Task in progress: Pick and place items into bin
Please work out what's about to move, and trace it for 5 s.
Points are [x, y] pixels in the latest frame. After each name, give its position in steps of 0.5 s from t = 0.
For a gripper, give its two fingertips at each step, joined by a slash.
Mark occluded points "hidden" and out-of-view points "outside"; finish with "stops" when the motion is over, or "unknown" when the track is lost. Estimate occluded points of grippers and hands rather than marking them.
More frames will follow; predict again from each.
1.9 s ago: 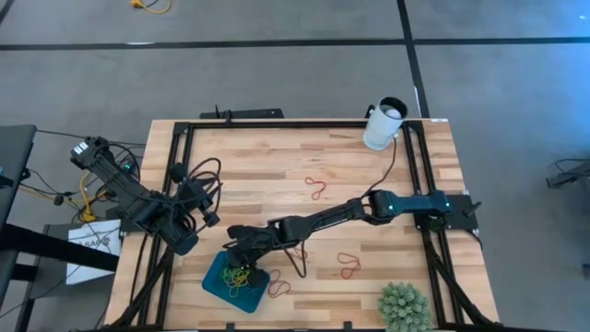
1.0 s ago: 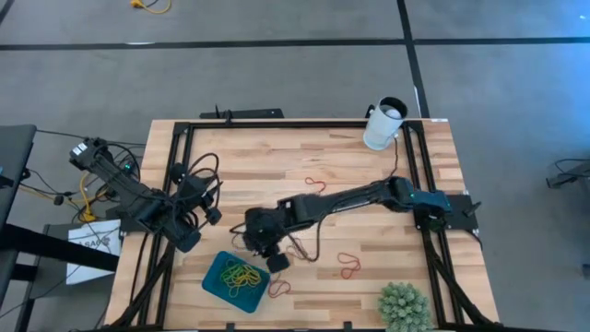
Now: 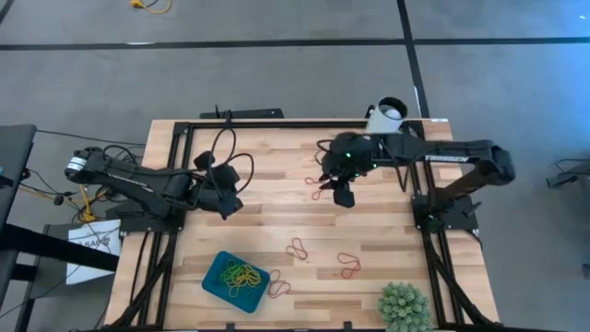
red rubber band: [315, 188] [315, 188] [315, 188] [315, 188] [313, 187] [276, 226] [237, 249] [224, 258] [224, 263] stops
robot's left gripper: [235, 171]/[237, 176] [235, 166]/[238, 171] [235, 166]/[238, 171] [235, 166]/[238, 170] [235, 165]/[238, 170] [227, 157]/[230, 161] [212, 147]/[216, 151] [206, 148]/[210, 151] stops
robot's right gripper: [320, 189]/[319, 182] [321, 192]/[322, 187] [322, 184]/[324, 179] [321, 187]/[323, 182] [318, 186]/[319, 185] [270, 211]/[270, 211] [233, 246]/[233, 246] [223, 255]/[223, 254] [226, 262]/[225, 257] [244, 256]/[243, 250] [281, 235]/[280, 229]

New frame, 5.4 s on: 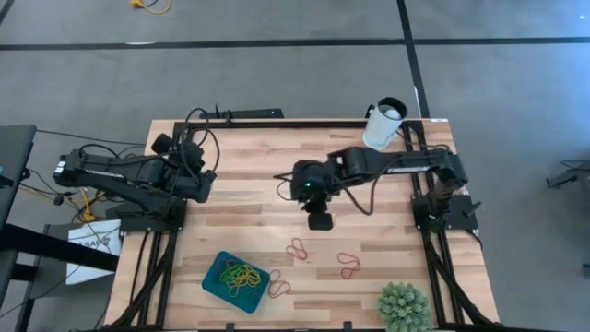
red rubber band: [297, 249] [297, 249] [297, 249] [297, 249] [297, 249] [284, 255] [245, 263] [221, 272] stops
robot's right gripper: [302, 210]/[301, 204] [299, 246]/[299, 240] [302, 252]/[302, 246] [303, 255]/[304, 249] [303, 250]/[304, 248] [279, 259]/[279, 259] [245, 252]/[245, 252] [220, 268]/[220, 268] [219, 269]/[218, 265] [222, 273]/[219, 266] [264, 227]/[262, 220]

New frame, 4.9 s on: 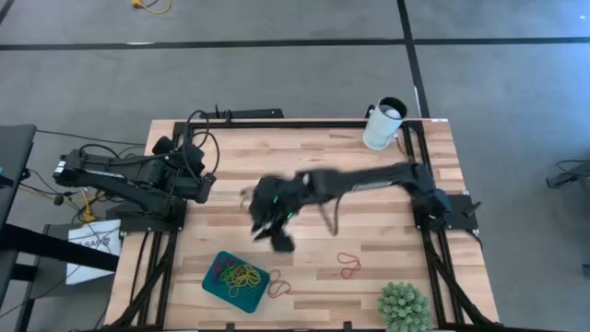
red rubber band: [348, 265] [348, 265] [348, 265] [348, 265] hidden hidden hidden hidden [241, 246] [219, 270] [219, 274]
robot's right gripper: [252, 242]/[250, 236] [314, 211]/[314, 204] [354, 236]/[357, 232] [349, 261]/[352, 256] [352, 264]/[356, 259] [353, 265]/[357, 261] [337, 258]/[337, 258] [279, 243]/[279, 243] [242, 235]/[242, 235] [221, 264]/[221, 264] [218, 268]/[218, 268]

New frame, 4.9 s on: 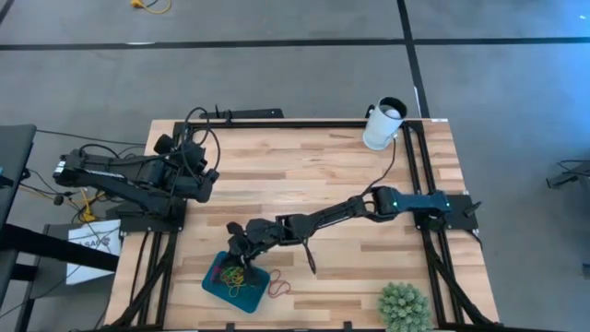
robot's left gripper: [200, 144]/[204, 148] [200, 145]/[205, 148] [201, 149]/[206, 153] [247, 192]/[249, 197] [282, 254]/[281, 259] [284, 271]/[281, 276] [265, 225]/[264, 231] [249, 204]/[249, 210] [250, 209]/[250, 215] [249, 214]/[248, 220] [248, 216]/[248, 222]
robot's right gripper: [219, 269]/[219, 269] [220, 271]/[219, 266] [239, 263]/[237, 257] [289, 201]/[287, 193] [305, 189]/[303, 182] [292, 187]/[291, 180] [332, 195]/[332, 187] [317, 229]/[317, 223] [290, 256]/[290, 250] [278, 279]/[276, 273] [278, 281]/[277, 275]

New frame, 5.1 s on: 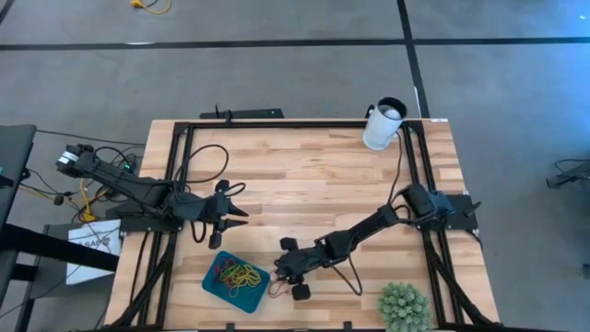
red rubber band: [278, 284] [278, 284] [278, 284] [272, 284] [257, 281] [240, 279] [221, 278] [224, 277] stops
robot's left gripper: [249, 216]/[248, 222] [248, 216]/[248, 222] [248, 216]/[248, 222] [248, 216]/[248, 222] [248, 202]/[249, 208] [241, 179]/[244, 184] [238, 183]/[241, 188] [239, 183]/[241, 188] [231, 175]/[233, 180] [195, 152]/[198, 156] [202, 160]/[204, 164]
robot's right gripper: [278, 280]/[277, 274] [276, 280]/[275, 275] [280, 283]/[279, 280] [277, 277]/[277, 277] [262, 268]/[262, 268] [235, 279]/[235, 279] [223, 271]/[223, 271] [228, 276]/[227, 272] [250, 252]/[249, 247] [303, 204]/[304, 199] [344, 211]/[343, 205]

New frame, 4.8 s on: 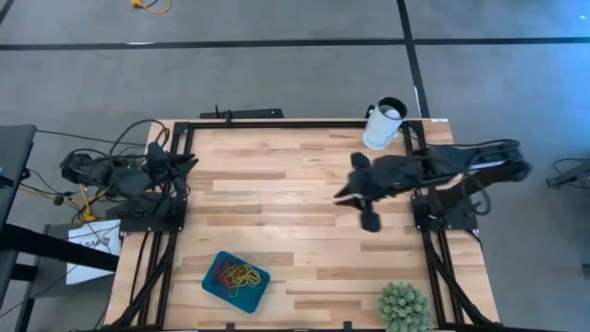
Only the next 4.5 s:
robot's left gripper: [196, 155]/[199, 159] [209, 163]/[211, 167] [194, 155]/[195, 160] [217, 181]/[217, 186] [219, 197]/[218, 203] [219, 198]/[218, 205] [224, 200]/[224, 206] stops
robot's right gripper: [332, 202]/[332, 197] [362, 203]/[361, 198] [379, 206]/[376, 201] [383, 209]/[381, 204] [381, 210]/[379, 206] [382, 209]/[380, 205] [380, 211]/[378, 206] [377, 213]/[375, 208] [373, 217]/[371, 212] [373, 217]/[371, 212]

